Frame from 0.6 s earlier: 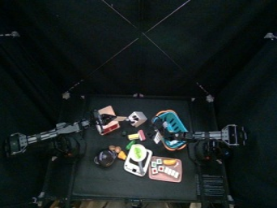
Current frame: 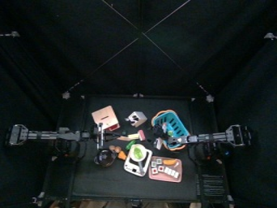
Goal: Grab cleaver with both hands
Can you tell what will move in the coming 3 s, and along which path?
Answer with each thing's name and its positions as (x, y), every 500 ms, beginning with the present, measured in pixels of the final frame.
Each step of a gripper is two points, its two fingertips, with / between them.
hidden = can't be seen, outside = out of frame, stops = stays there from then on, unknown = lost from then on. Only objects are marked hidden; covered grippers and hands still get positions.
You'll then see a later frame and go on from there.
toy cleaver with white handle: (127, 139) (135, 145) (138, 147) stops
robot's left gripper: (117, 133)/(117, 139) (120, 139)/(120, 145) (129, 141)/(128, 147) (129, 141)/(128, 147) (128, 142)/(127, 147) (126, 146)/(125, 151) (125, 147)/(124, 152)
robot's right gripper: (145, 139)/(149, 130) (144, 152)/(144, 141) (142, 151)/(144, 140) (141, 149)/(143, 141) (142, 147)/(143, 144) (143, 147)/(143, 145) (142, 149)/(142, 147)

